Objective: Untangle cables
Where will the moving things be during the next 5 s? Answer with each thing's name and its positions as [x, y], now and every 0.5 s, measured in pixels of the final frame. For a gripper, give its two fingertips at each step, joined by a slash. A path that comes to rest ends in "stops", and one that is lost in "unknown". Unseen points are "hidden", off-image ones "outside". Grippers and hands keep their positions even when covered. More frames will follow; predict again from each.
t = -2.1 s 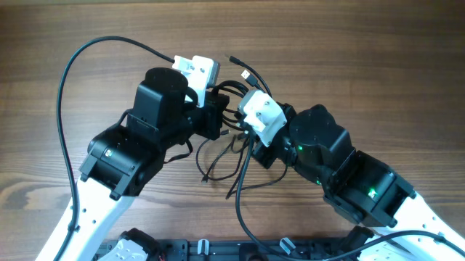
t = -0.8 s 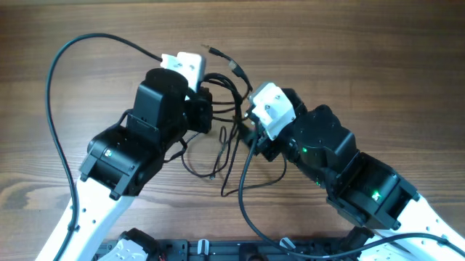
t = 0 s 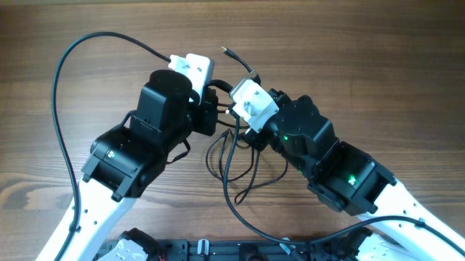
thick black cable: [235, 117] [230, 116] [226, 115] [222, 115] [225, 114] [231, 113] [237, 112] [229, 97] [210, 83] [204, 90] [204, 91]
thin black cable with small plug: [228, 139] [226, 143] [222, 144] [218, 144] [219, 140] [223, 136] [226, 131] [210, 114] [167, 108] [149, 127] [148, 130]
thin black USB cable: [247, 149] [245, 149] [243, 147] [242, 146] [244, 145] [248, 144] [252, 142] [230, 119] [182, 110] [157, 142] [155, 149]
robot's left gripper: [211, 90]/[211, 90] [207, 92]/[207, 92] [206, 90]/[207, 90] [200, 92]/[201, 92] [194, 93]/[195, 93] [174, 86]/[175, 86] [206, 86]/[206, 86] [206, 89]/[206, 89] [110, 87]/[110, 87] [122, 101]/[164, 102] [151, 110]/[191, 107]
robot's right gripper: [238, 95]/[238, 94] [234, 95]/[234, 95] [237, 93]/[238, 93] [237, 93]/[238, 93] [240, 94]/[240, 94] [251, 85]/[264, 93] [231, 98]/[269, 98] [258, 93]/[297, 105] [298, 80]/[332, 102] [295, 84]/[329, 104] [273, 91]/[310, 101]

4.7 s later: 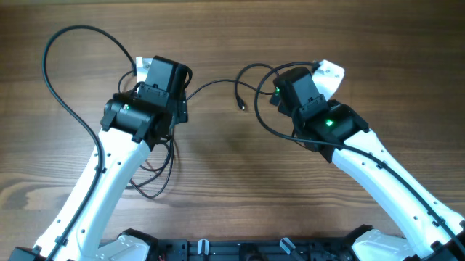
thick black cable: [203, 91] [205, 91] [205, 91] [205, 91] [205, 91] [205, 91] [210, 85] [215, 86] [247, 76] [285, 73] [309, 78]
thin black cable with small plug: [148, 130] [148, 130] [147, 128] [147, 128] [147, 128] [147, 128] [147, 128] [147, 128] [158, 123] [173, 118] [182, 116]
thin black USB cable: [155, 149] [155, 149] [155, 149] [155, 149] [155, 149] [155, 149] [155, 149] [156, 148] [174, 144] [200, 137] [221, 132]
robot's left gripper: [130, 105]/[172, 102] [158, 95]/[198, 94] [190, 101]/[223, 99] [190, 107]/[222, 106] [188, 112]/[221, 111] [187, 118]/[219, 117] [186, 119]/[219, 118] [187, 121]/[219, 119] [190, 121]/[222, 120] [190, 124]/[222, 122] [184, 137]/[216, 136]
robot's right gripper: [286, 85]/[321, 102] [271, 92]/[309, 102] [275, 93]/[311, 108] [265, 86]/[290, 110] [259, 83]/[274, 111] [261, 71]/[270, 100] [273, 56]/[277, 77] [275, 68]/[276, 68] [326, 3]/[327, 4] outside [423, 1]/[423, 2]

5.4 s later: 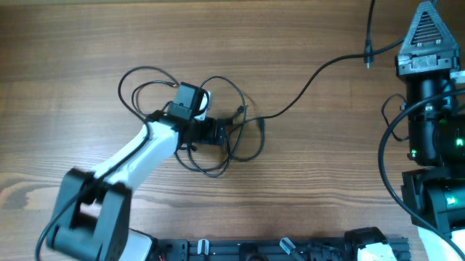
thick black cable: [311, 78] [305, 77] [307, 79] [302, 72] [288, 72] [275, 82] [268, 98] [266, 97] [266, 96] stops
thin black cable with small plug: [182, 116] [182, 116] [183, 117] [171, 102] [152, 86] [139, 80] stops
thin black USB cable: [221, 132] [222, 132] [224, 134] [202, 116] [174, 105] [157, 109] stops
robot's left gripper: [195, 126]/[226, 131] [243, 109]/[260, 139] [243, 123]/[254, 149] [236, 135]/[236, 135] [130, 93]/[153, 97] [125, 103]/[157, 103] [137, 115]/[171, 116] [135, 111]/[171, 112] [139, 93]/[177, 101] [192, 93]/[206, 118] [174, 101]/[187, 119]
robot's right gripper: [426, 3]/[426, 4] outside outside outside outside [394, 7]/[394, 7] [350, 32]/[350, 32] [348, 30]/[348, 30] [348, 26]/[348, 26] [348, 27]/[348, 27] [347, 31]/[347, 31]

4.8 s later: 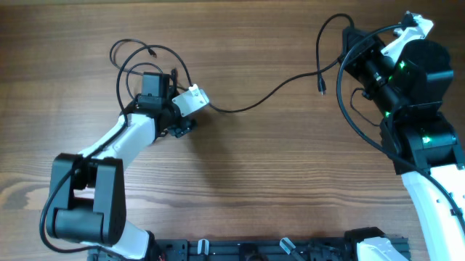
thick black cable: [266, 94] [267, 92] [267, 81] [273, 74] [276, 72] [268, 75] [249, 86] [248, 92] [278, 99] [280, 96] [312, 115]
thin black cable with small plug: [139, 80] [139, 78] [139, 77] [139, 77] [139, 78] [142, 81] [150, 85] [151, 93] [174, 92] [195, 94] [195, 93]
thin black USB cable: [155, 110] [153, 108] [151, 107] [152, 108] [158, 111] [165, 109] [167, 94] [166, 99] [206, 105] [237, 109] [237, 109]
robot's left gripper: [181, 100]/[194, 121] [174, 93]/[194, 117] [213, 81]/[230, 111] [212, 80]/[229, 109] [198, 86]/[204, 94] [202, 70]/[202, 70] [150, 8]/[150, 8] [132, 15]/[132, 16] [239, 53]/[239, 53] [203, 36]/[203, 36] [253, 72]/[254, 72]
robot's right gripper: [347, 31]/[347, 31] [346, 31]/[347, 31] [344, 6]/[345, 6] [359, 15]/[359, 15] [348, 21]/[348, 21] [337, 22]/[337, 22] [322, 22]/[322, 22] [321, 23]/[321, 24] [324, 26]/[324, 26] [332, 27]/[332, 27] [377, 29]/[377, 29]

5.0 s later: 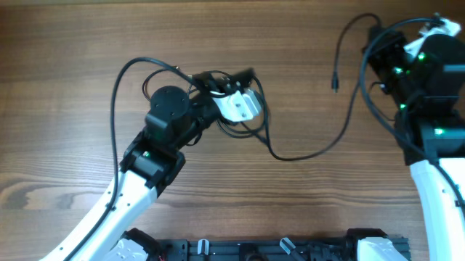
thick black cable: [312, 115] [350, 142] [341, 134] [324, 123] [305, 122] [298, 124] [298, 125] [276, 102] [205, 71] [109, 82] [59, 116]
robot's left gripper: [253, 72]/[254, 72] [292, 118]/[292, 118] [313, 108]/[313, 108] [305, 95]/[305, 95] [295, 77]/[298, 82] [292, 74]/[296, 81] [293, 77]/[294, 78] [255, 54]/[256, 54] [164, 27]/[164, 27] [57, 83]/[58, 83] outside
robot's right gripper: [377, 29]/[377, 29] [423, 51]/[423, 52] [403, 58]/[403, 58] [341, 67]/[341, 67] [308, 76]/[309, 76] [305, 82]/[305, 82] [300, 92]/[301, 92] [302, 78]/[327, 88] stops

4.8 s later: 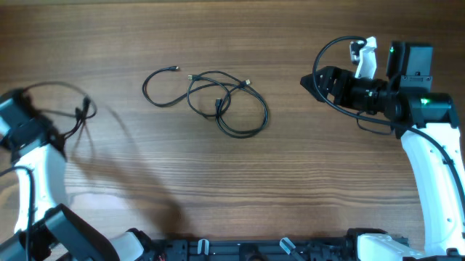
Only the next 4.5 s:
thick black cable: [64, 110] [53, 125] [42, 140] [34, 149] [31, 151] stops
robot's left gripper: [14, 128]/[14, 128] outside [13, 209]/[14, 171] [62, 205]/[60, 170] [75, 133]/[92, 108] [75, 140]/[102, 116] [73, 142]/[100, 119] [74, 138]/[99, 116] [38, 175]/[58, 145] [26, 169]/[41, 139]

